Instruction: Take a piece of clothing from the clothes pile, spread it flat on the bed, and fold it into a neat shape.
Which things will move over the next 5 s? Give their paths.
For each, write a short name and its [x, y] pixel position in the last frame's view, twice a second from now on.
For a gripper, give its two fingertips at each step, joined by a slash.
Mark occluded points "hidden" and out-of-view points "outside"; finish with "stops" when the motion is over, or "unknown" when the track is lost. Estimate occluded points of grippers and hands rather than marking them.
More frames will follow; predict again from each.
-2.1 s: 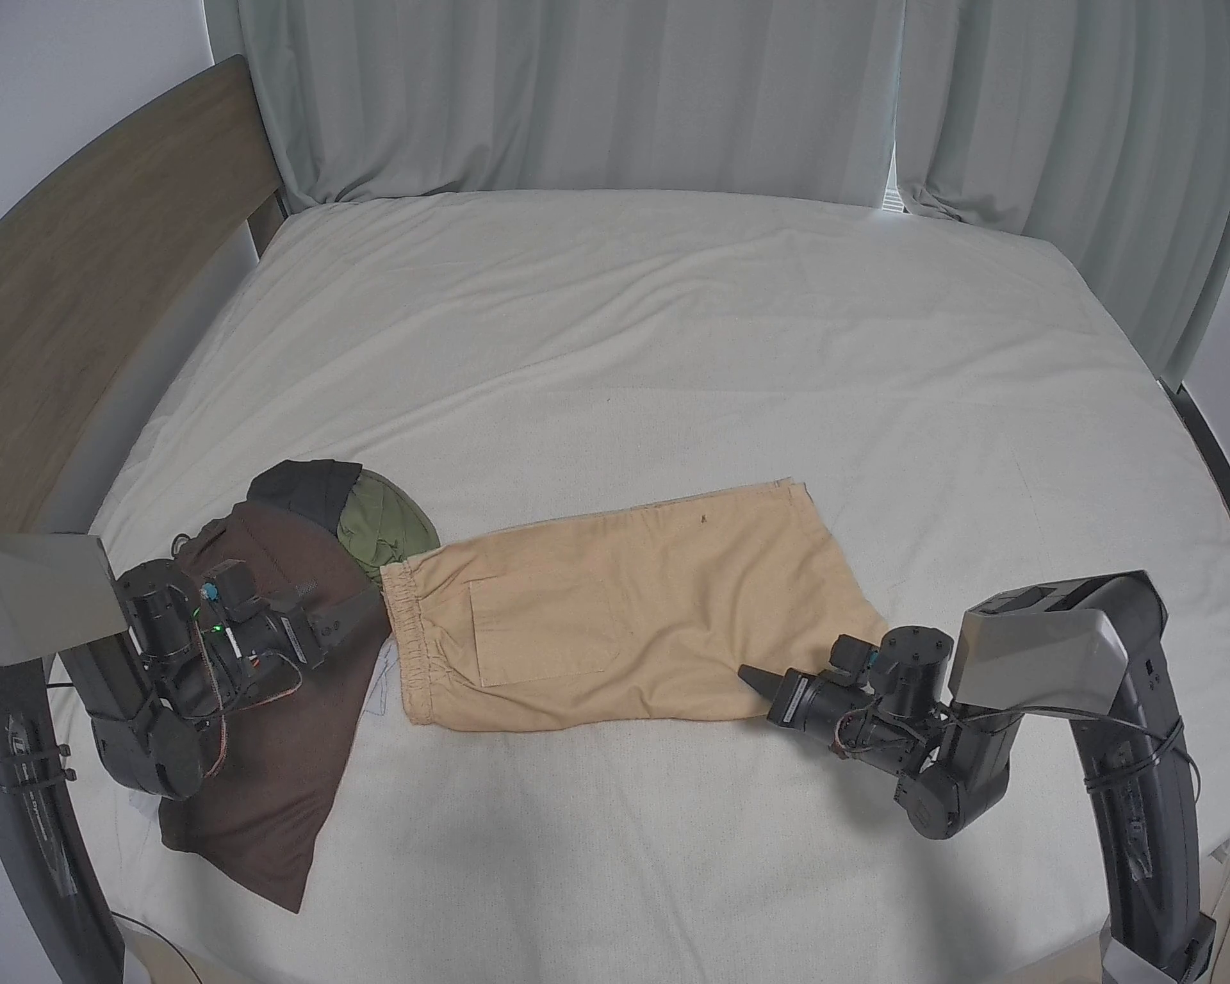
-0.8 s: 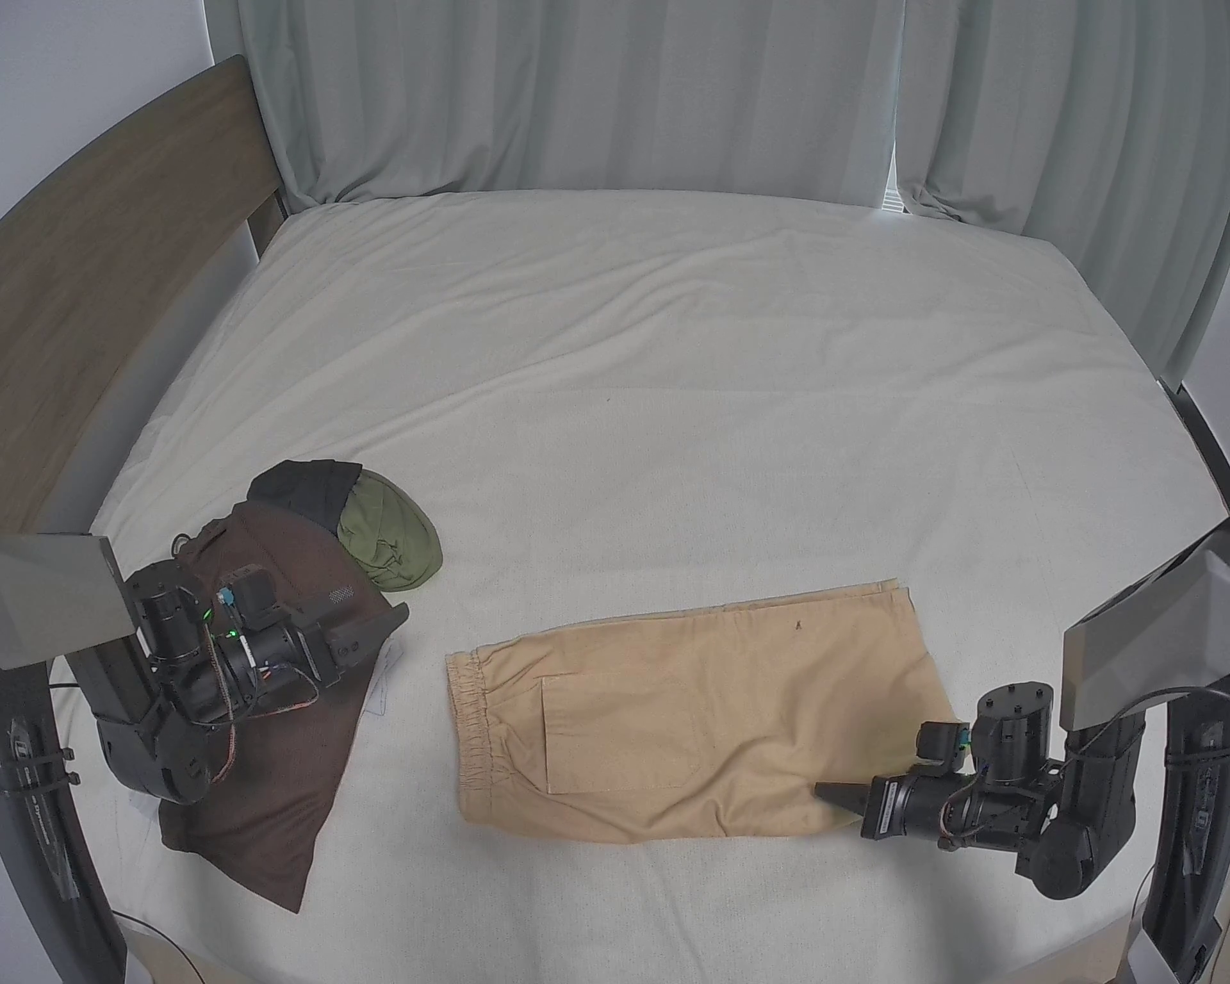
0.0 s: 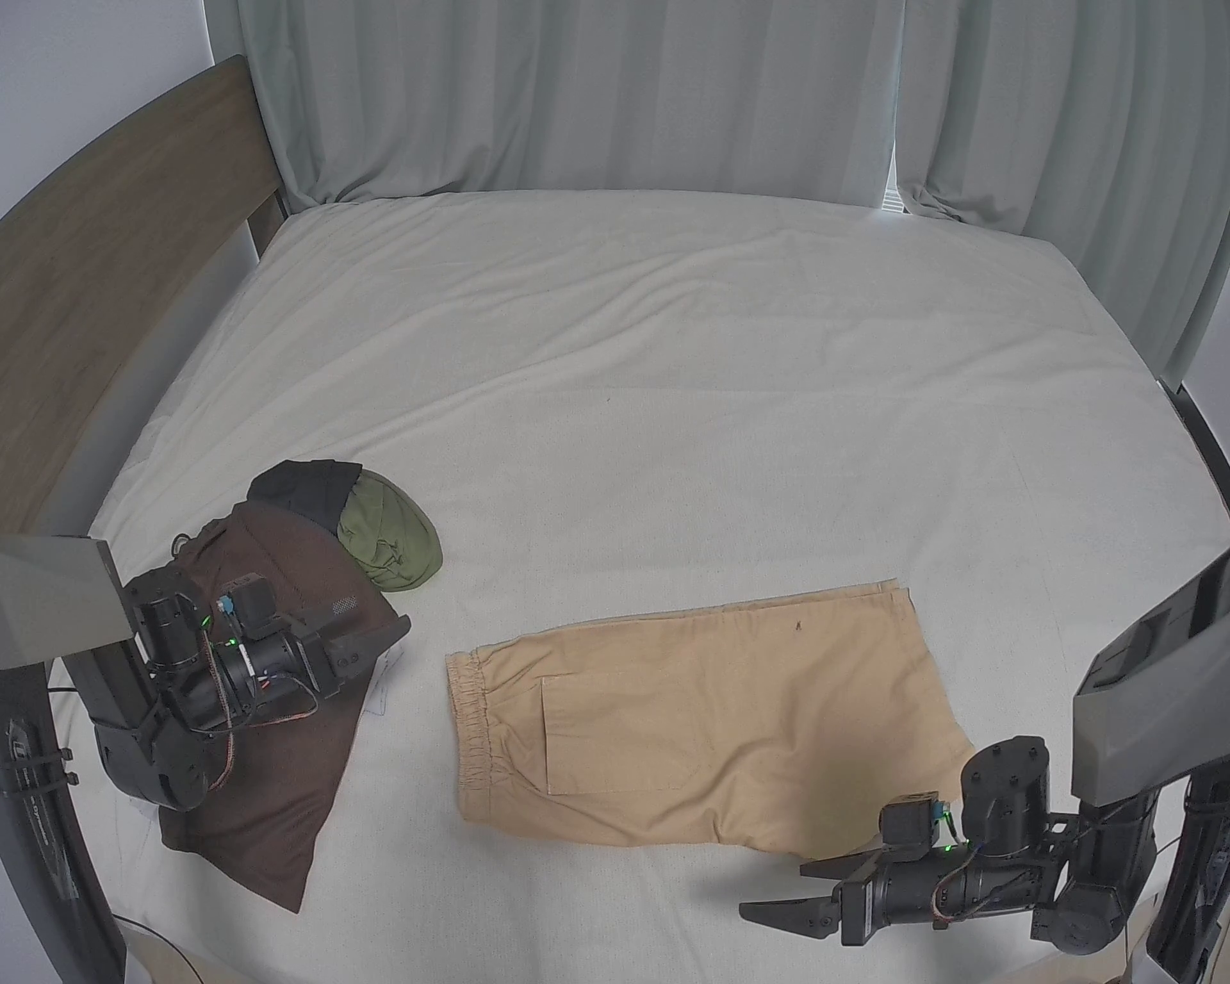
robot's left gripper: [355, 602]/[406, 624] [367, 619]/[416, 643] [369, 624]/[419, 648] [387, 660]/[436, 683] [416, 718]/[465, 739] [448, 775]/[497, 792] [485, 817]/[532, 814] [491, 796]/[538, 780] [491, 769]/[546, 752] [512, 763]/[524, 759] [497, 732]/[505, 729]
robot's right gripper: [744, 905]/[803, 867] [762, 853]/[805, 799] [873, 756]/[897, 707] [882, 741]/[906, 694] [881, 742]/[906, 696] [878, 748]/[903, 698] [868, 762]/[897, 709] stops

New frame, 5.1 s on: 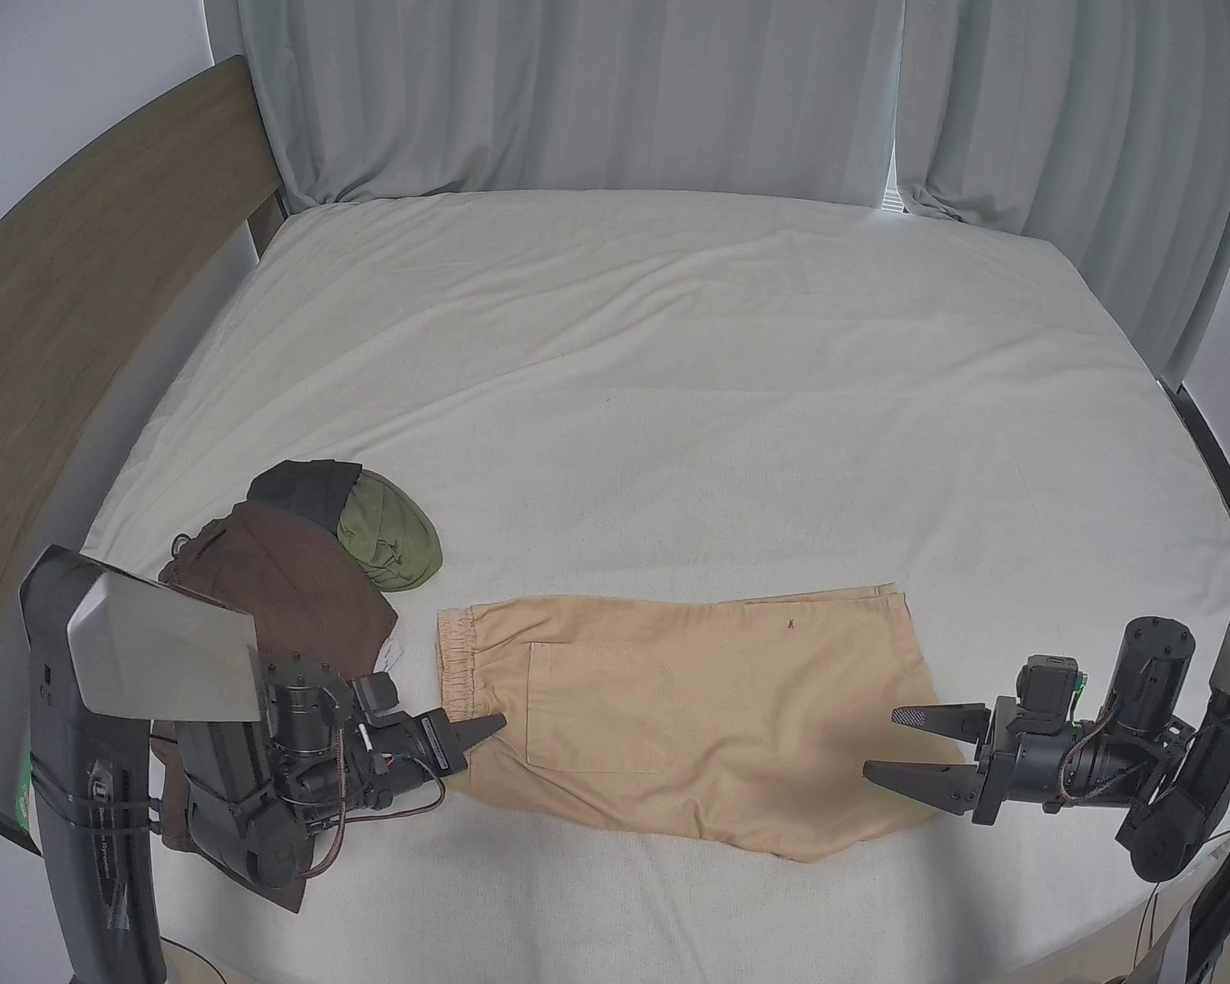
tan shorts: [698, 715] [671, 713] [644, 713] [600, 714] [581, 720] [583, 726] [603, 727] [621, 728] [641, 727] [658, 727] [668, 731]
robot's left gripper: [493, 724]/[501, 721] [457, 710]/[465, 708] [431, 704]/[439, 702] [380, 702]/[387, 700] [333, 699]/[340, 698] [396, 700]/[403, 701] [447, 704]/[455, 706] [498, 707]/[507, 710] [549, 698]/[558, 701] [598, 696]/[607, 699] [652, 713]/[662, 715]
robot's right gripper: [867, 765]/[895, 712] [867, 764]/[895, 712] [867, 764]/[896, 711] [865, 767]/[894, 715] [863, 769]/[892, 716] [864, 767]/[893, 715] [866, 764]/[895, 713] [867, 763]/[896, 711] [871, 755]/[900, 704] [895, 709]/[924, 665] [903, 689]/[932, 648]

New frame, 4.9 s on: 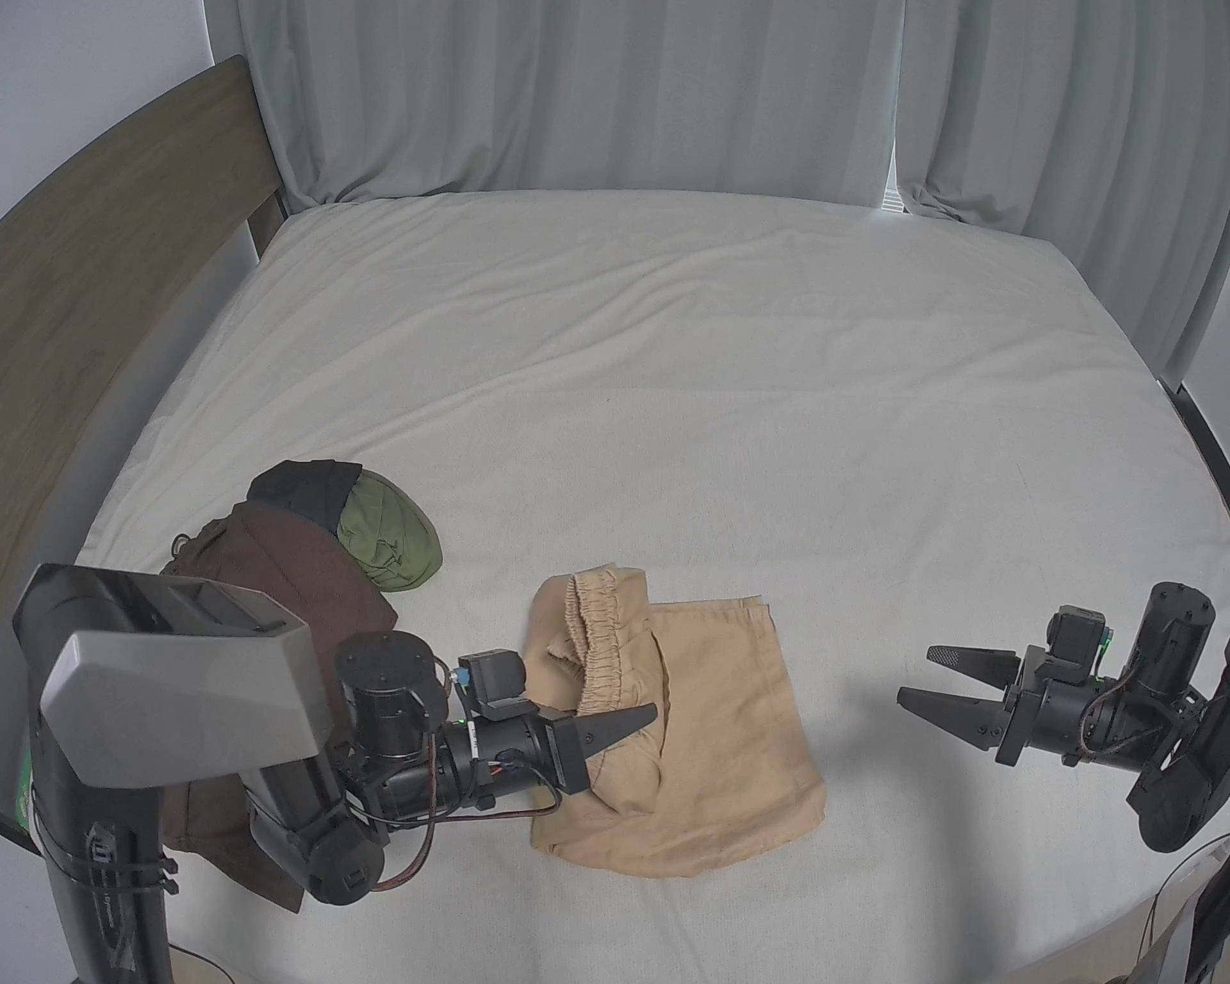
robot's left gripper: [643, 710]/[652, 713] [686, 724]/[696, 726] [698, 736]/[708, 737] [676, 739]/[737, 750] [642, 713]/[712, 732] [578, 659]/[648, 678] [507, 649]/[573, 686] [429, 637]/[489, 692] [379, 626]/[435, 703] [362, 641]/[413, 722] [368, 655]/[418, 737]
robot's right gripper: [902, 692]/[931, 650] [905, 684]/[935, 643] [907, 682]/[937, 642] [907, 682]/[937, 642] [904, 691]/[934, 649] [897, 708]/[926, 664] [891, 718]/[921, 673] [870, 755]/[901, 706] [837, 794]/[869, 744] [817, 814]/[856, 777] [799, 819]/[840, 788]

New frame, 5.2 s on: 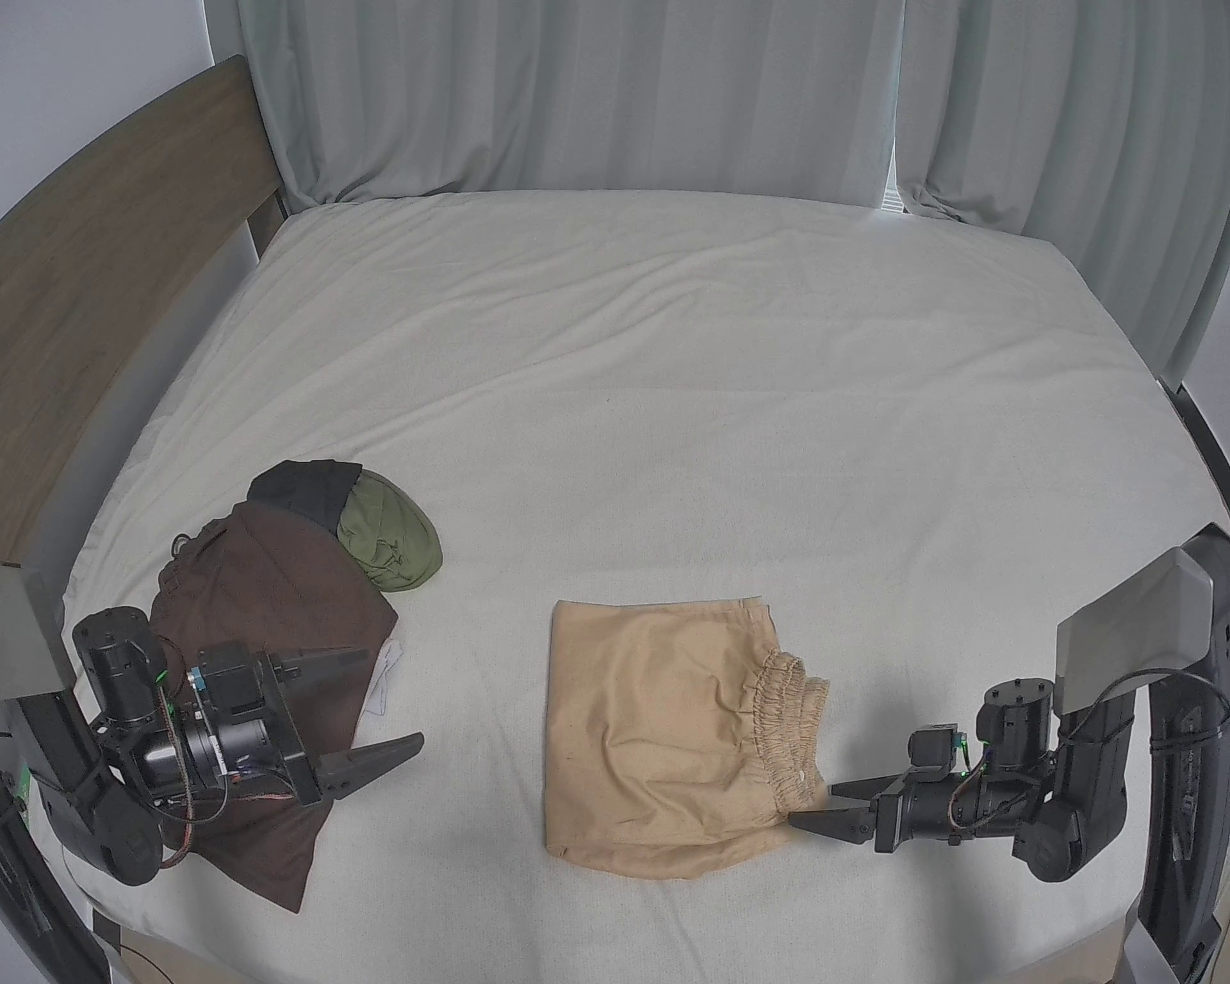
tan shorts: [678, 738] [678, 738] [678, 737] [677, 736] [678, 734] [680, 730] [672, 729] [657, 711] [661, 687] [662, 651] [660, 570]
robot's left gripper: [369, 656]/[419, 740] [373, 661]/[423, 747] [375, 667]/[426, 754] [376, 669]/[427, 756] [377, 670]/[427, 756] [378, 673]/[426, 763] [378, 675]/[426, 769] stops
robot's right gripper: [791, 815]/[834, 787] [750, 814]/[794, 792] [725, 793]/[773, 777] [745, 794]/[754, 791] [745, 794]/[754, 791] [750, 772]/[758, 768] [726, 758]/[735, 751] [705, 700]/[714, 693] [711, 648]/[718, 641] [709, 621]/[717, 615] [713, 519]/[720, 517]

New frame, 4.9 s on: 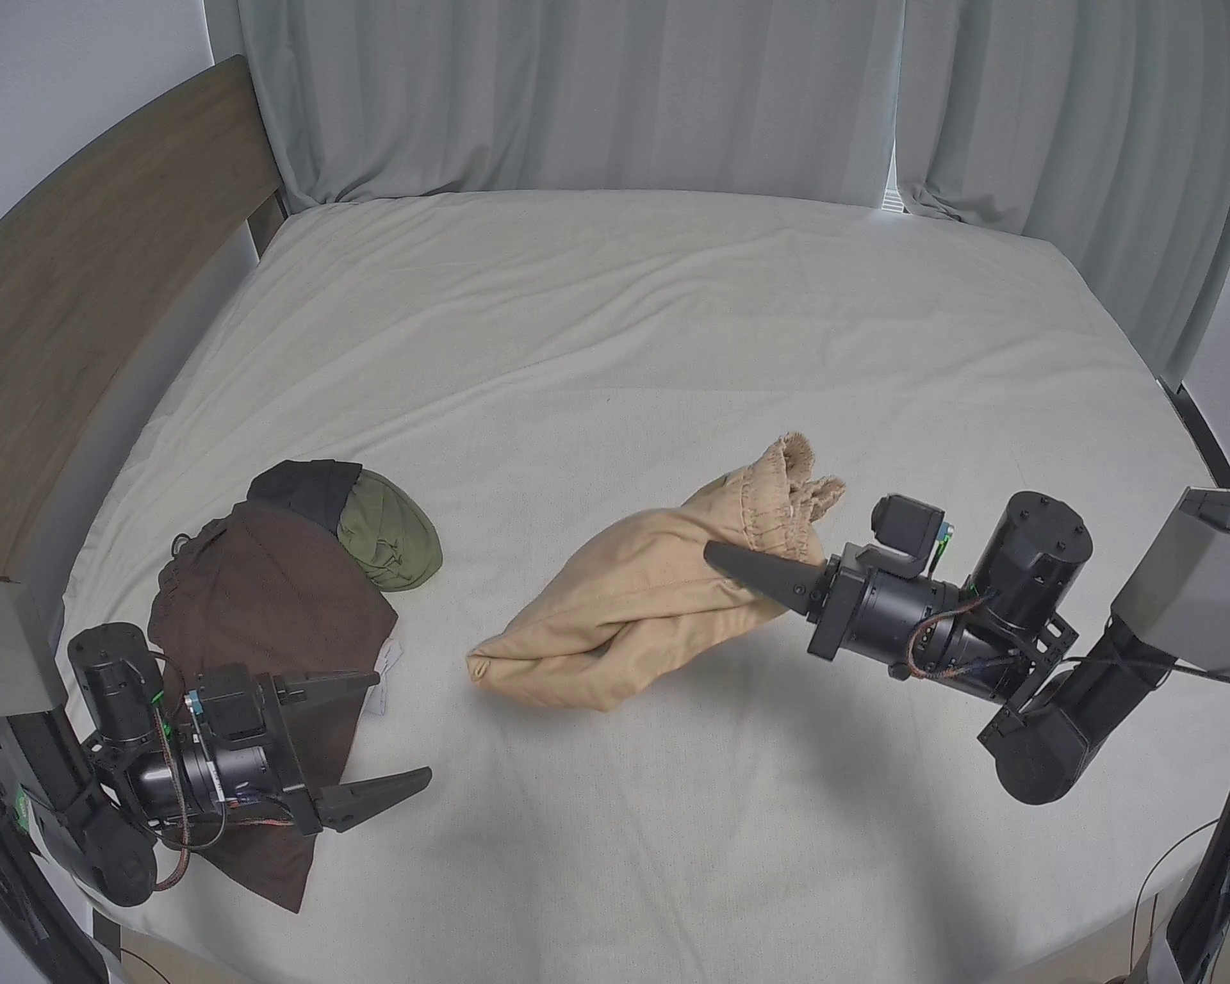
tan shorts: [659, 586] [660, 511] [657, 465] [663, 444] [661, 437] [676, 387] [696, 412] [696, 476] [692, 511] [692, 517] [694, 527]
robot's left gripper: [378, 681]/[427, 774] [379, 685]/[427, 778] [380, 689]/[428, 781] [384, 696]/[432, 788] [386, 700]/[433, 791] [382, 695]/[429, 787] [365, 694]/[412, 797] [354, 699]/[400, 802] [323, 681]/[373, 784] stops
robot's right gripper: [711, 543]/[718, 539] [708, 465]/[713, 465] [698, 417]/[704, 418] [695, 416]/[702, 418] [695, 392]/[702, 394] [702, 322]/[709, 326] [734, 365]/[740, 368] [732, 474]/[738, 476] [742, 521]/[749, 522] [742, 533]/[749, 534] [724, 565]/[759, 569]

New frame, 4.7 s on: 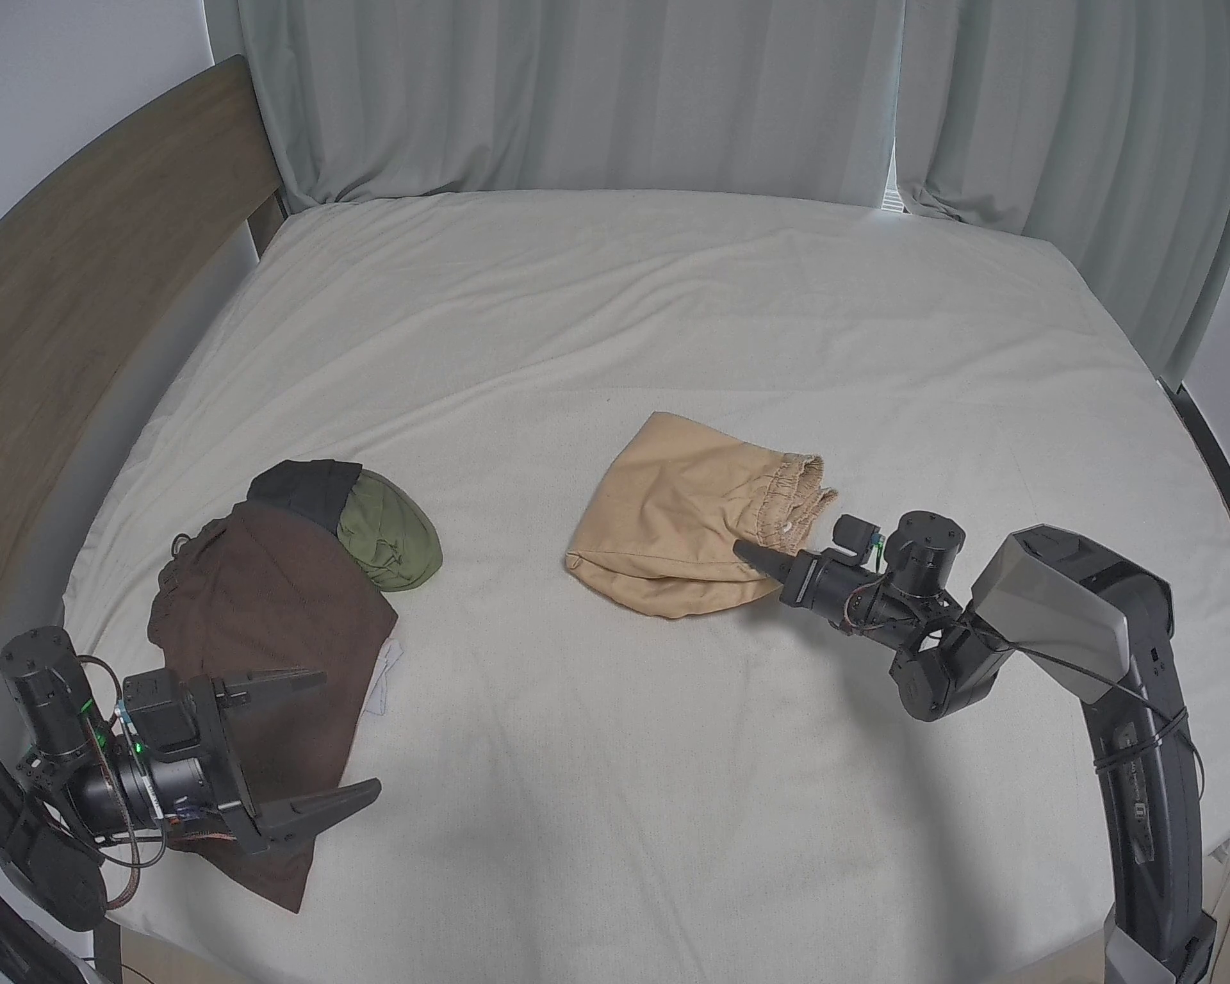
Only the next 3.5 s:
robot's left gripper: [325, 679]/[375, 786] [325, 678]/[375, 786] [327, 680]/[376, 789] [329, 682]/[377, 793] [333, 687]/[381, 797] [370, 708]/[406, 841] [398, 736]/[428, 907] [306, 749]/[357, 939]
robot's right gripper: [739, 544]/[746, 544] [723, 599]/[764, 602] [684, 622]/[731, 613] [694, 503]/[736, 510] [720, 554]/[760, 562] [760, 491]/[803, 497] [965, 428]/[1002, 417] [1222, 609]/[1228, 533]

